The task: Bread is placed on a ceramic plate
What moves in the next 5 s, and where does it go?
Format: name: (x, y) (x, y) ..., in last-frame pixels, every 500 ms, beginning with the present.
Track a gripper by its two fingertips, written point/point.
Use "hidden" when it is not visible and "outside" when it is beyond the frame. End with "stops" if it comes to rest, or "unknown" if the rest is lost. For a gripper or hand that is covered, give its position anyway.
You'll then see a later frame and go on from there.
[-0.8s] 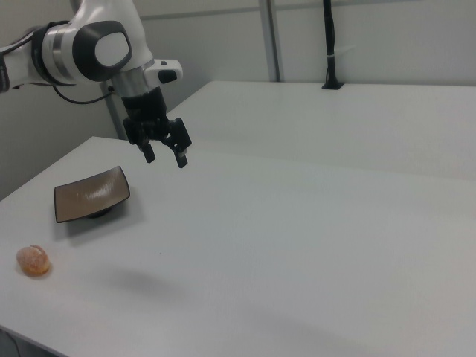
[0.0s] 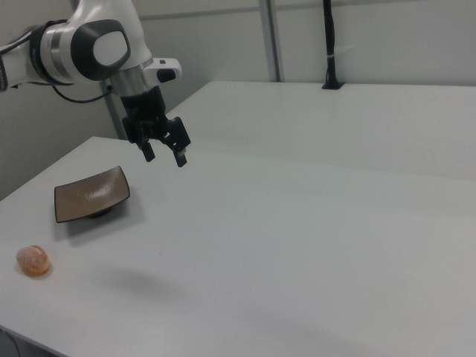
golden bread roll: (33, 261) (33, 261) (33, 261) (33, 261) (33, 261) (33, 261) (33, 260) (33, 259) (35, 237) (40, 199) (59, 194)
gripper: (183, 165)/(154, 160) (134, 156)/(103, 157) (70, 180)/(35, 185) (56, 207)/(18, 220) (45, 222)/(9, 238) (44, 240)/(10, 259) (47, 252)/(17, 270) (41, 259)/(29, 266) (37, 236)/(28, 241) (40, 194)/(32, 197) (66, 192)/(56, 193)

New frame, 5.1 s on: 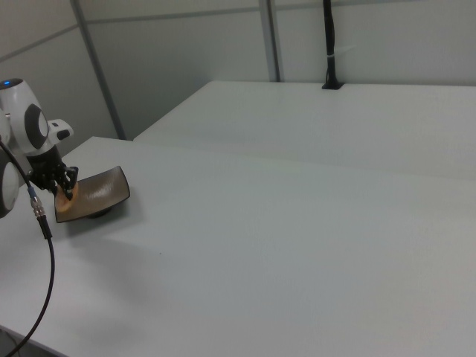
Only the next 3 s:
golden bread roll: (66, 196) (70, 198) (75, 199) stops
gripper: (70, 197)/(60, 198) (80, 196)/(50, 198) (83, 190)/(53, 192) (88, 182)/(59, 184) (126, 164)/(100, 162) (168, 158)/(141, 150) (173, 162)/(145, 152)

